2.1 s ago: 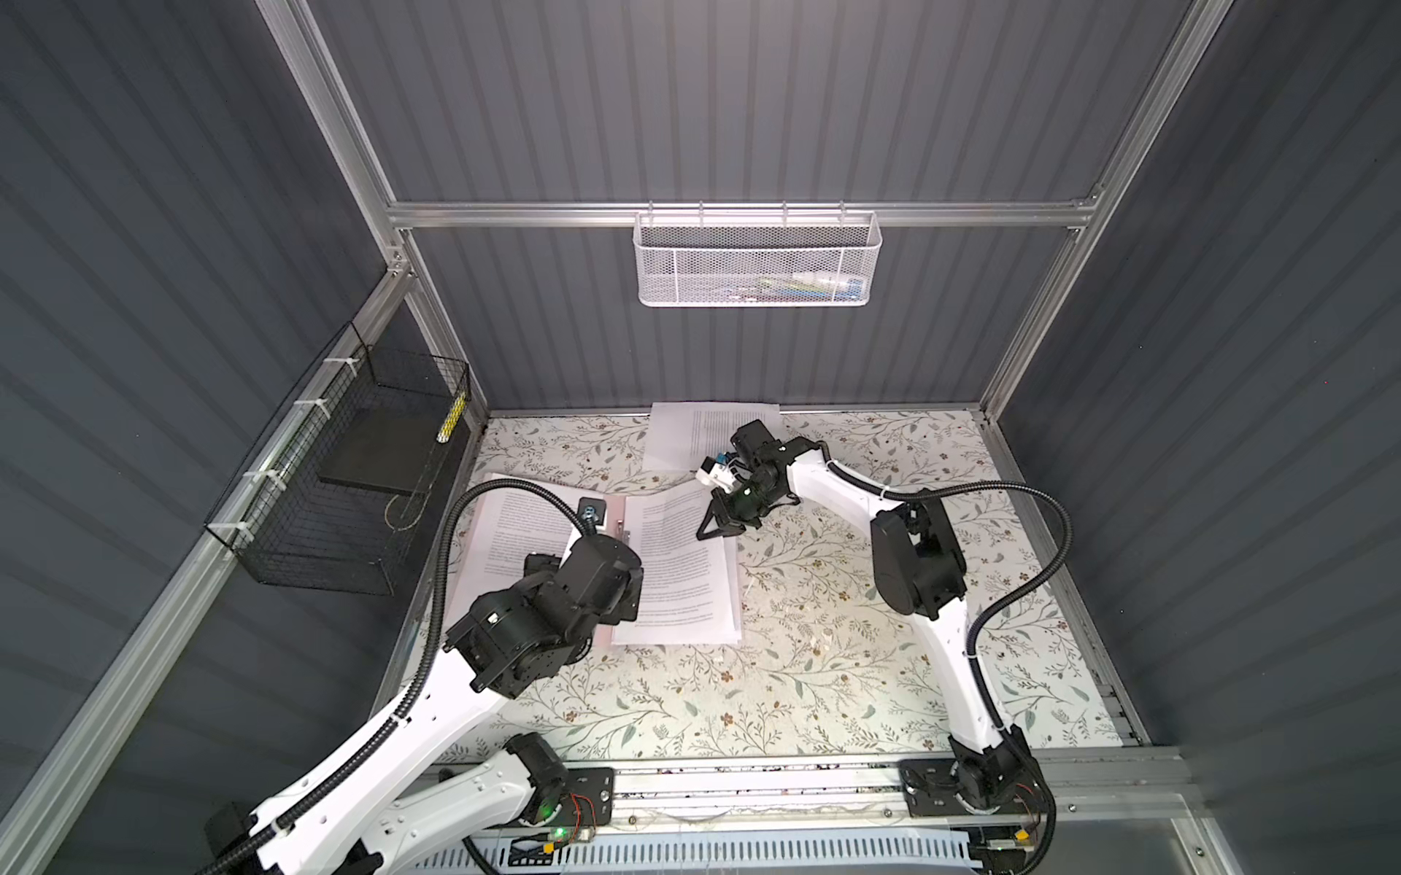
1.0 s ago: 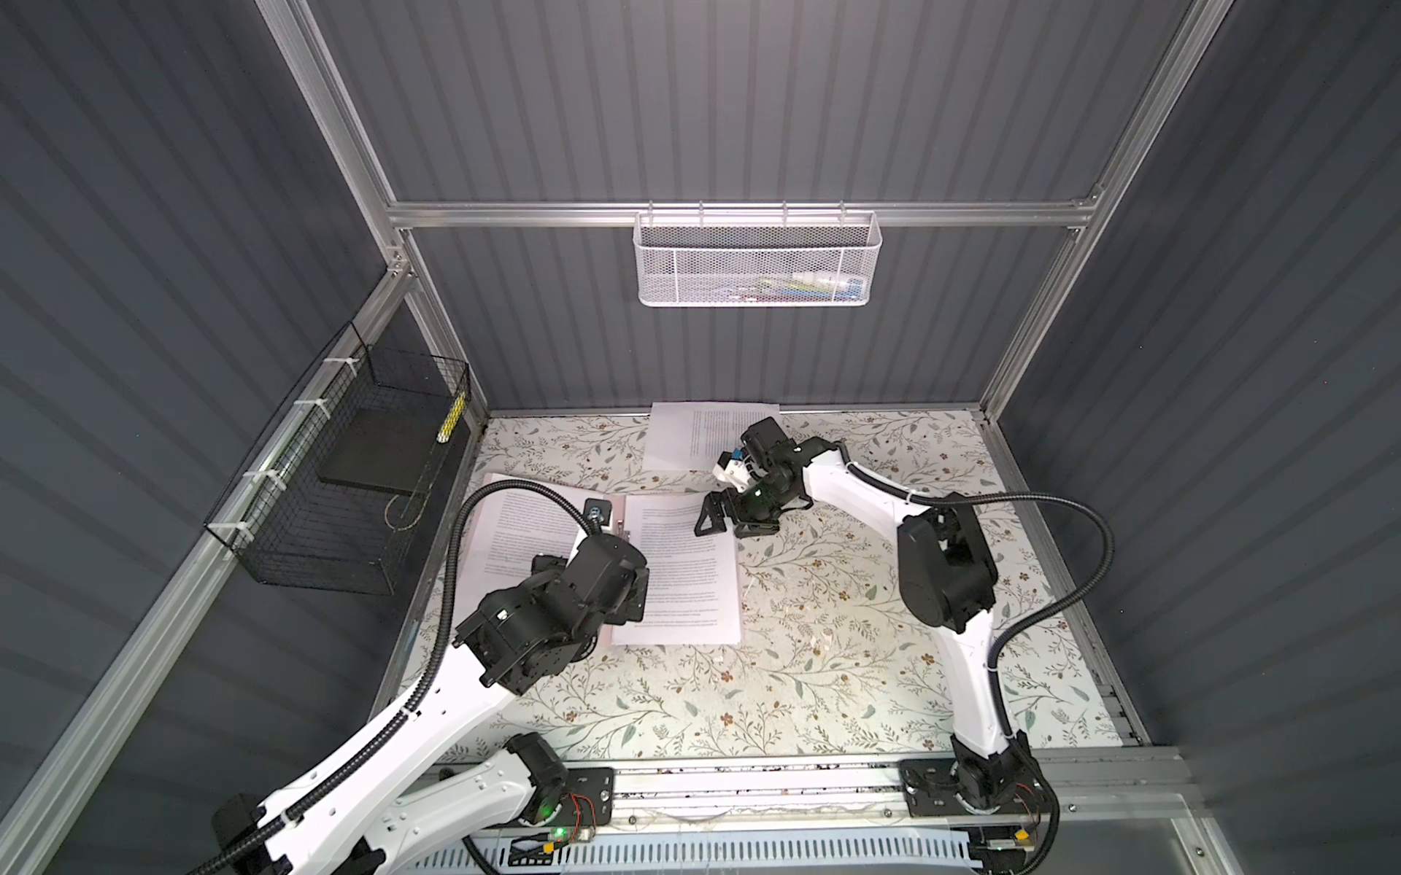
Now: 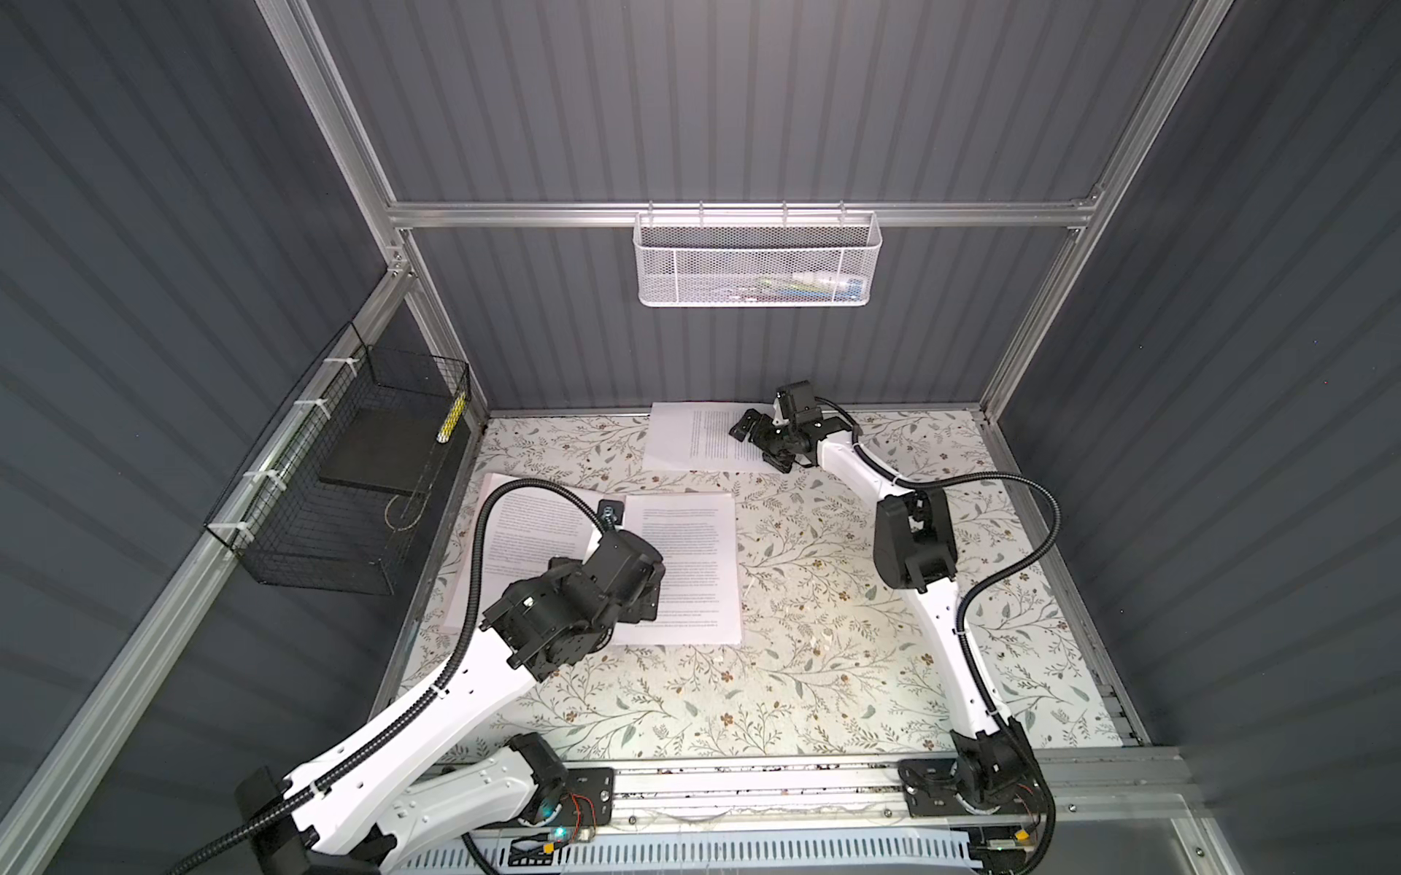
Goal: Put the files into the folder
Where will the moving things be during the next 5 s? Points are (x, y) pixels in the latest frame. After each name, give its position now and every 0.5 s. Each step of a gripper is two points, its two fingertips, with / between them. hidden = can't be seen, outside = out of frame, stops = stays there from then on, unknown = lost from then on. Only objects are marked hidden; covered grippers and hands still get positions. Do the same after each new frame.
printed white sheet: (711, 435) (722, 444) (782, 490) (814, 520) (822, 534) (830, 549) (844, 578) (860, 610) (860, 610) (833, 599) (826, 592)
robot's left gripper: (580, 569)/(646, 576) (579, 563)/(646, 569) (583, 549)/(651, 556) (665, 550)/(723, 569) (726, 538)/(780, 554) (714, 519)/(771, 532) (734, 521)/(788, 536) (804, 596)/(851, 617) (811, 604)/(859, 617) (781, 591)/(829, 591) (782, 591)/(830, 591)
robot's right gripper: (728, 431)/(760, 455) (736, 436)/(765, 465) (800, 495)/(829, 531) (869, 553)/(905, 592) (778, 489)/(817, 514) (739, 516)/(780, 538) (790, 598)/(830, 625) (879, 609)/(913, 656) (906, 645)/(939, 701) (890, 604)/(925, 652) (855, 589)/(889, 635)

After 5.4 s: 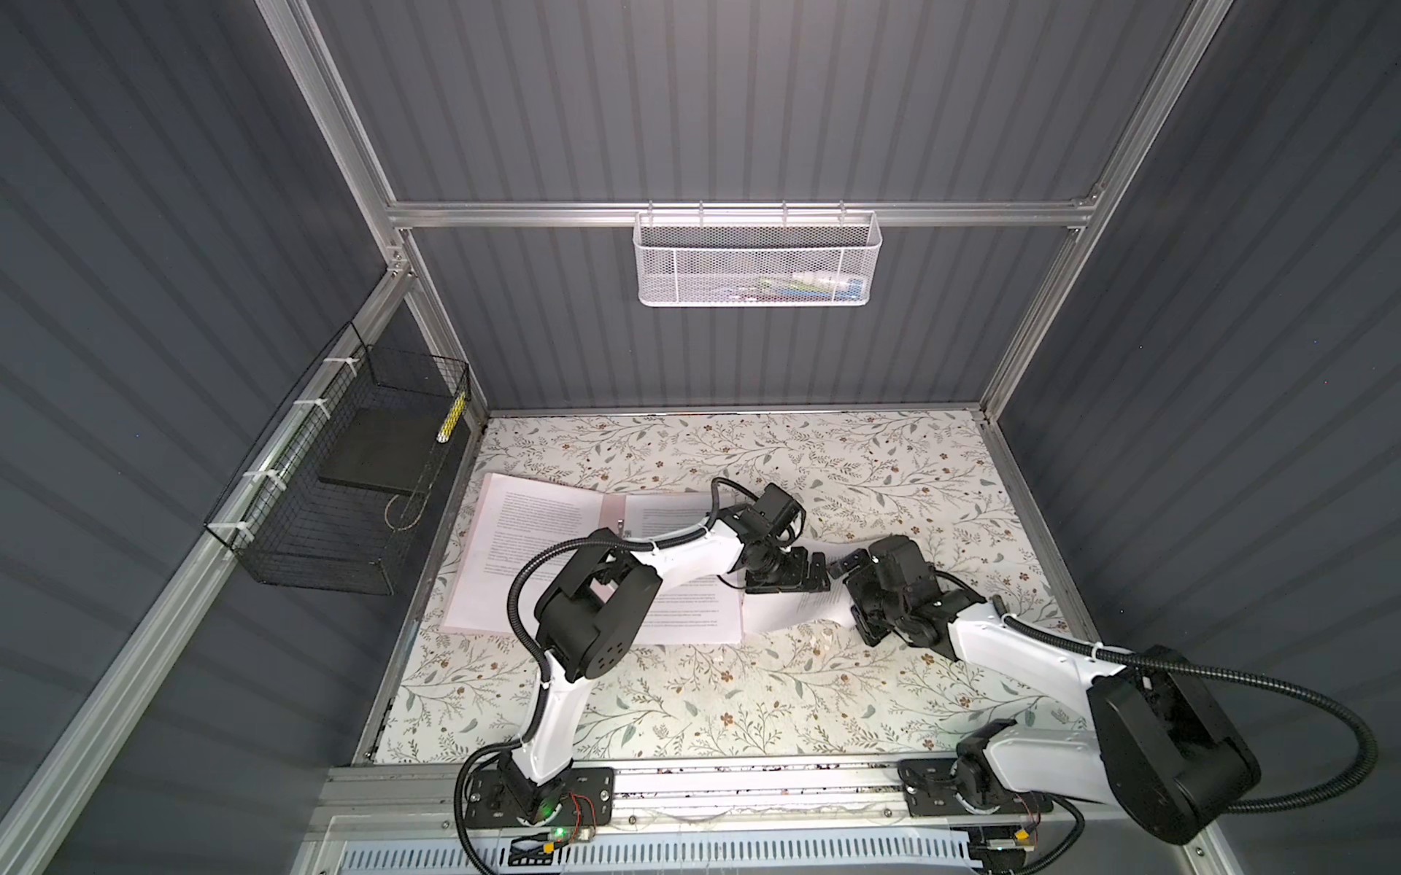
printed white sheet: (821, 586) (830, 590) (834, 591) (838, 593) (845, 586) (816, 553) (709, 490) (675, 517) (679, 548) (682, 557) (673, 562)
robot's left gripper: (782, 592)/(830, 590) (782, 592)/(829, 588) (782, 591)/(829, 588) (787, 592)/(833, 588) (794, 594)/(840, 586) (765, 509)/(818, 508) (612, 507)/(678, 504) (580, 523)/(649, 521) (567, 541)/(637, 539) (573, 551)/(642, 551) (579, 550)/(645, 548)
robot's right gripper: (826, 567)/(850, 615) (827, 565)/(839, 617) (825, 578)/(829, 625) (822, 622)/(825, 638) (839, 630)/(839, 631) (851, 546)/(852, 548) (703, 485)/(705, 486) (716, 530)/(717, 531) (728, 552)/(729, 552) (723, 550)/(725, 550) (709, 564)/(711, 563)

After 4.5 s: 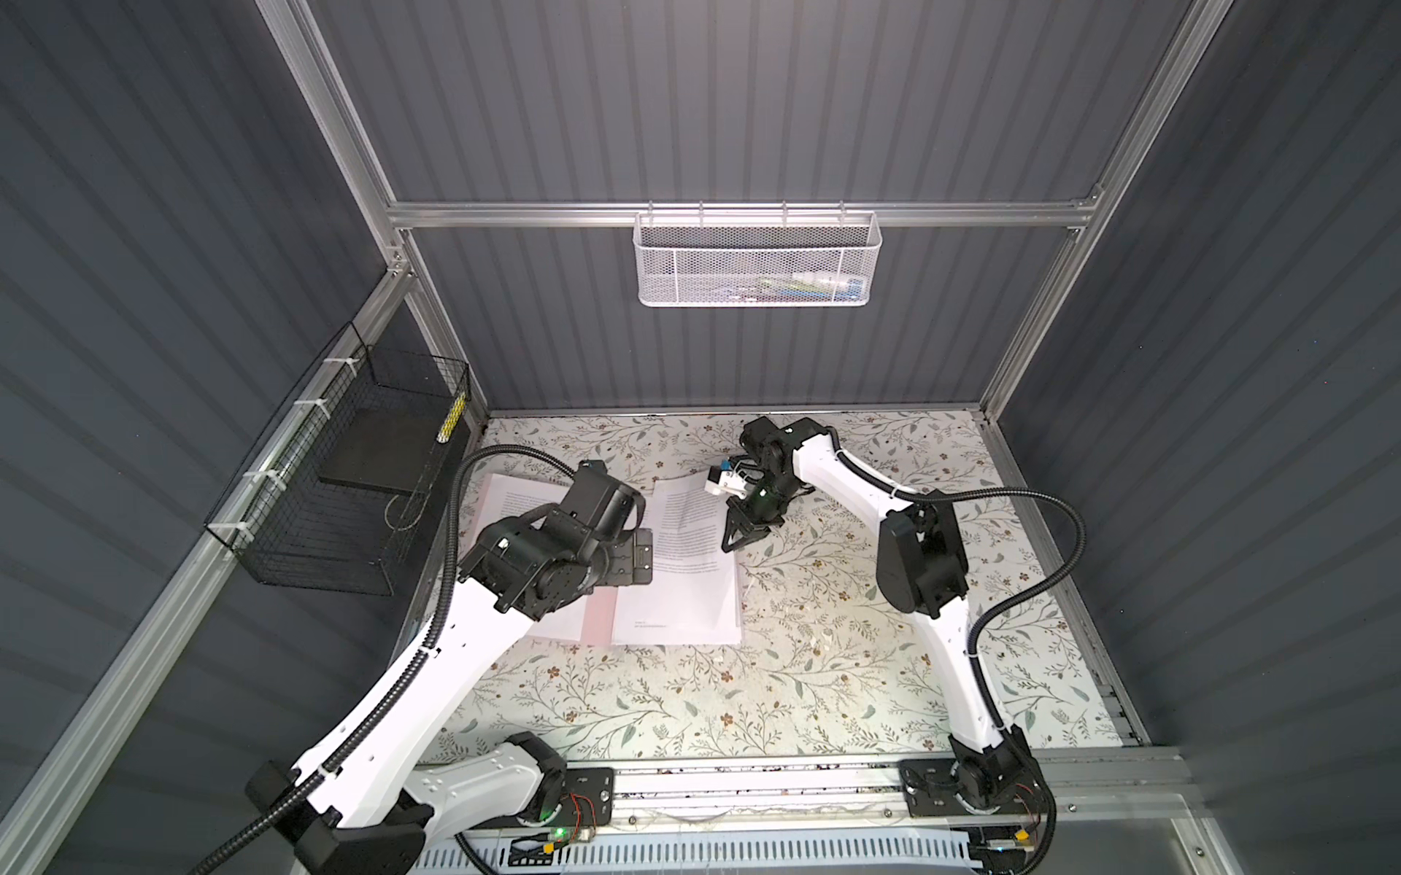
pink folder: (598, 564) (598, 564) (598, 564) (598, 564) (598, 564) (598, 564) (598, 564) (598, 564) (598, 564) (600, 564) (637, 566)
printed white sheet: (681, 558) (672, 562) (673, 567) (674, 567) (669, 567) (670, 567) (674, 568) (676, 569) (676, 569) (679, 569) (717, 565)
robot's left gripper: (573, 551)/(641, 551) (579, 551)/(646, 548) (584, 556)/(649, 553) (594, 557)/(658, 553) (599, 561)/(661, 556) (601, 563)/(663, 558) (538, 559)/(598, 539) (576, 559)/(617, 537) (606, 565)/(647, 541) (613, 569)/(654, 546) (652, 571)/(693, 551)
robot's right gripper: (721, 551)/(723, 550) (709, 564)/(711, 564) (727, 571)/(730, 571) (726, 567)/(730, 566) (717, 567)/(721, 566) (711, 569)/(726, 565) (713, 549)/(751, 543) (721, 558)/(762, 556) (727, 554)/(767, 557) (735, 555)/(772, 562) (772, 545)/(810, 562)

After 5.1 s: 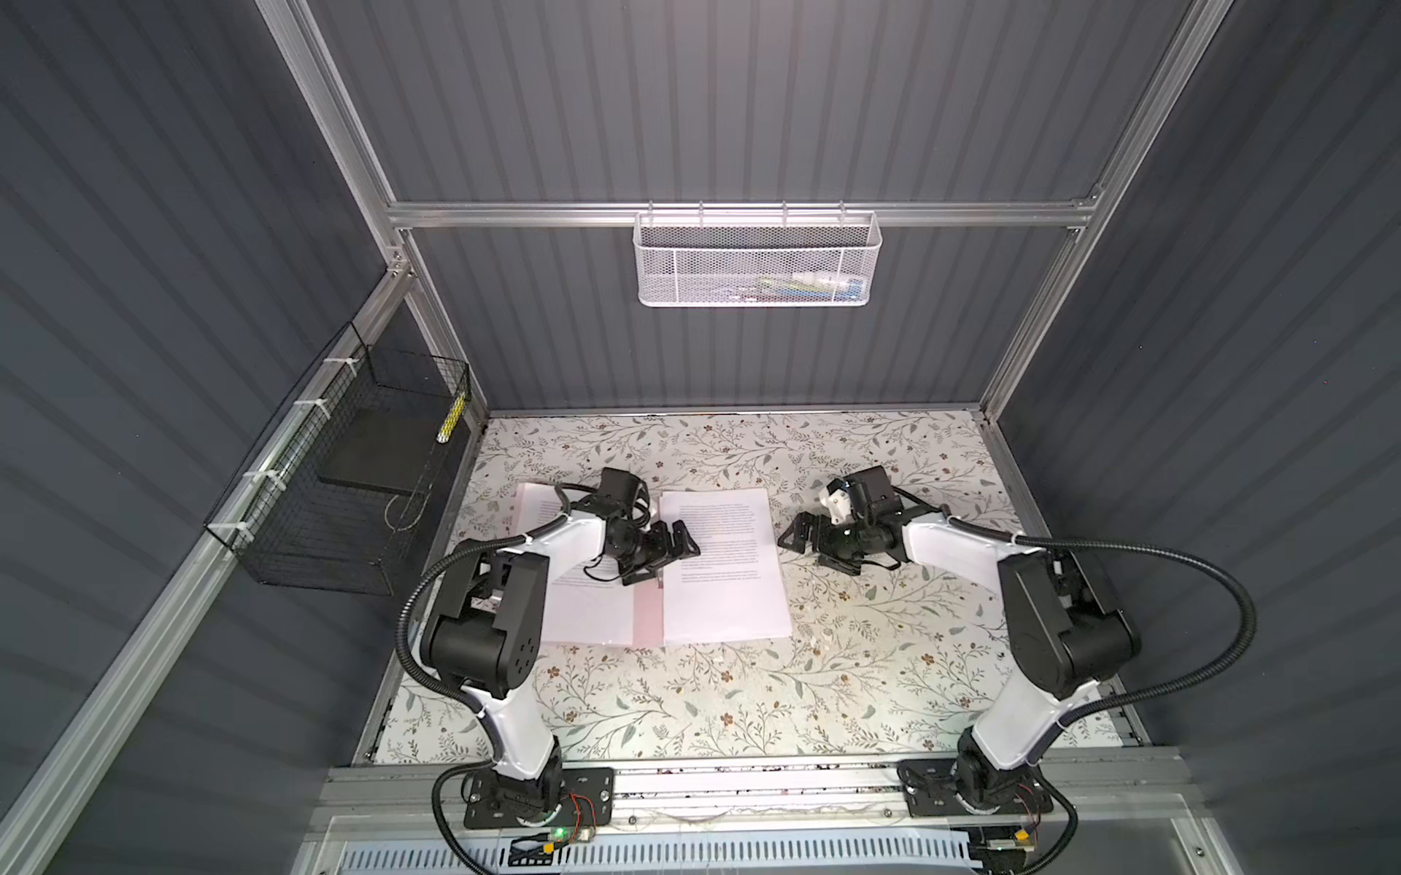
pink folder: (641, 567) (693, 569) (707, 569) stops
printed white sheet: (722, 564) (771, 565) (784, 567) stops
robot's left gripper: (660, 572)/(700, 553) (710, 577)/(753, 561) (696, 535)/(733, 516) (715, 523)/(747, 504) (706, 520)/(736, 500) (718, 525)/(743, 503) (721, 534)/(743, 510) (725, 529)/(743, 504) (732, 539)/(750, 515) (606, 535)/(657, 516) (560, 592)/(611, 566)
robot's right gripper: (778, 543)/(816, 560) (768, 537)/(807, 551) (740, 553)/(777, 566) (742, 551)/(777, 567) (741, 549)/(774, 567) (739, 546)/(771, 565) (738, 546)/(769, 567) (743, 542)/(773, 562) (764, 513)/(792, 537) (750, 552)/(767, 577) (716, 563)/(724, 580)

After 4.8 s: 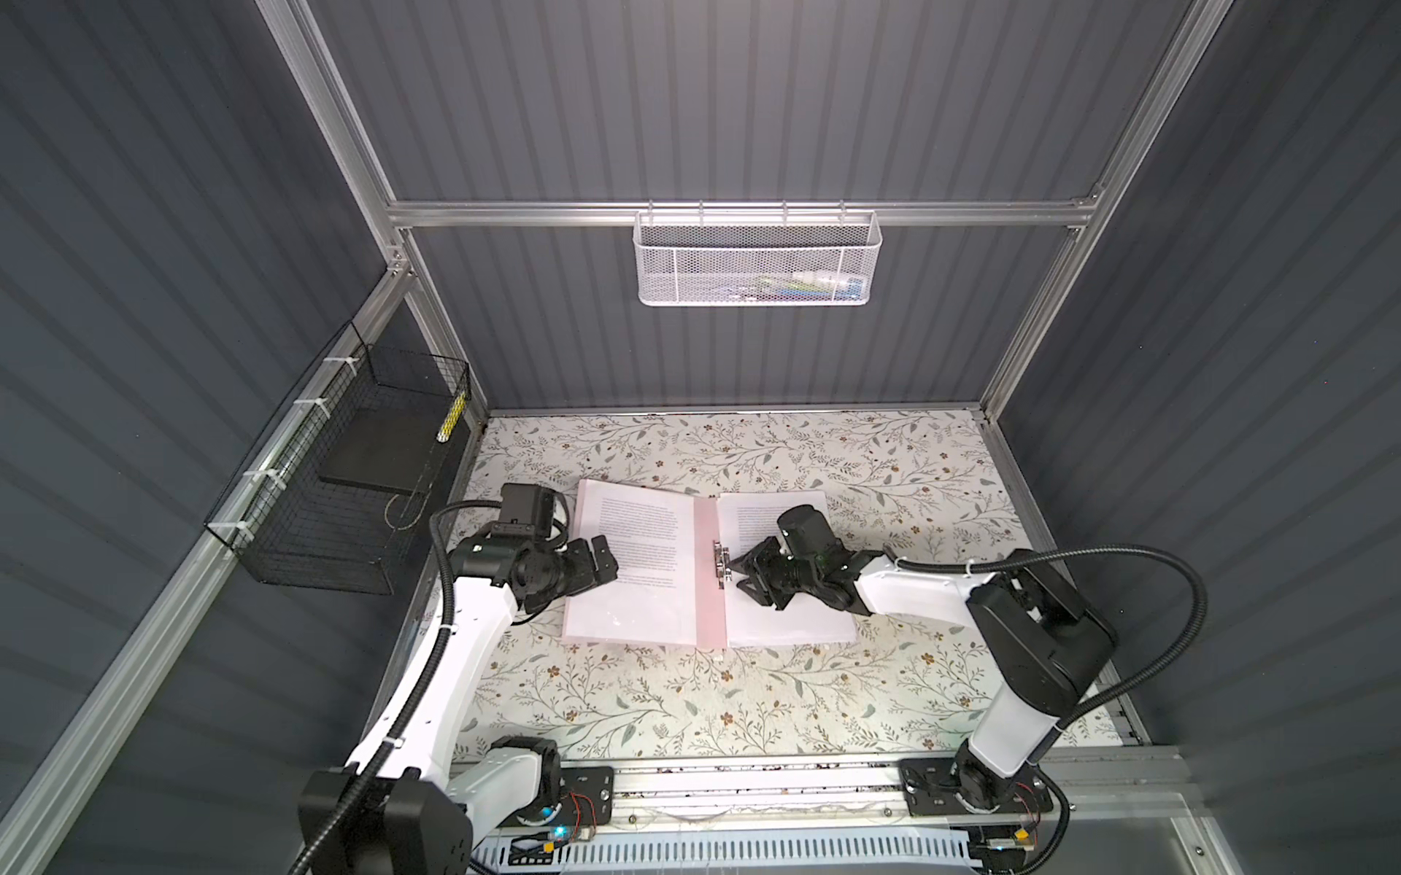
robot's left gripper: (561, 588)/(615, 566) (564, 592)/(613, 566) (568, 592)/(617, 566) (572, 592)/(620, 566) (573, 592)/(621, 566) (573, 592)/(621, 566) (581, 596)/(627, 569) (573, 604)/(620, 574) (589, 606)/(622, 581) (623, 599)/(624, 598) (620, 606)/(621, 605)

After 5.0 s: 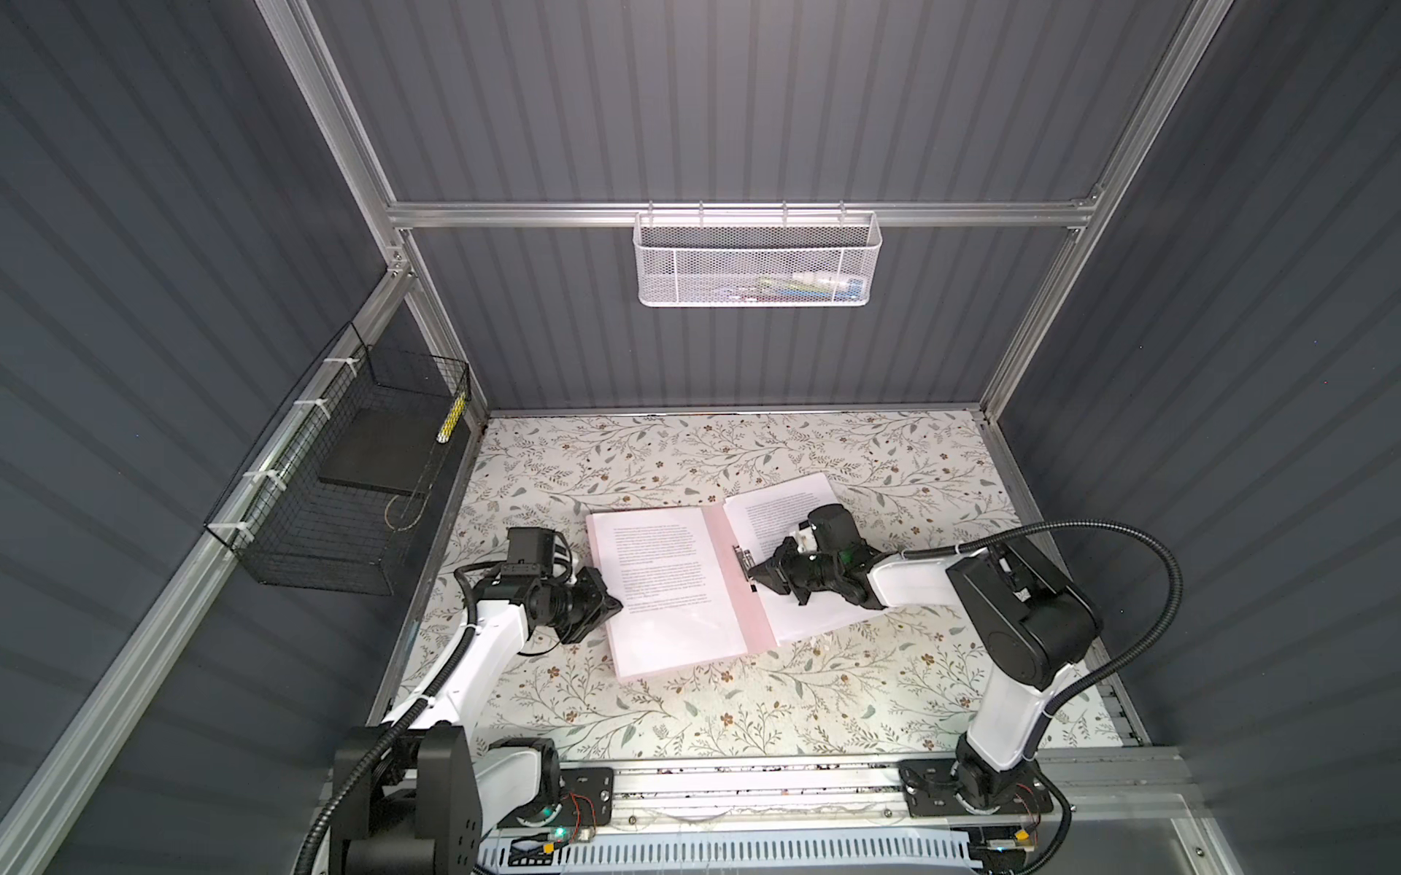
pink folder: (729, 575) (731, 580) (731, 575) (731, 571) (731, 567) (731, 572) (740, 582) (772, 571) (803, 558) (813, 559) (817, 560)
printed white sheet: (803, 556) (806, 558) (804, 550) (804, 545) (805, 541) (806, 553) (820, 561) (829, 561) (834, 560) hidden hidden
robot's left gripper: (620, 606)/(621, 605) (617, 608)/(618, 607) (619, 611)/(619, 611) (614, 607)/(614, 607) (617, 605)/(618, 604) (624, 601)/(625, 601) (624, 591)/(625, 590) (627, 592)/(636, 582) (717, 540)/(743, 525) (782, 546)/(808, 536) (787, 540)/(815, 530)
robot's right gripper: (749, 574)/(750, 575) (758, 582)/(759, 583) (762, 578)/(763, 579) (769, 574)/(770, 574) (765, 571)/(766, 572) (758, 579)/(759, 581) (765, 574)/(784, 590) (832, 545)/(877, 567) (847, 540)/(880, 569) (902, 518)/(933, 554) (904, 523)/(938, 557)

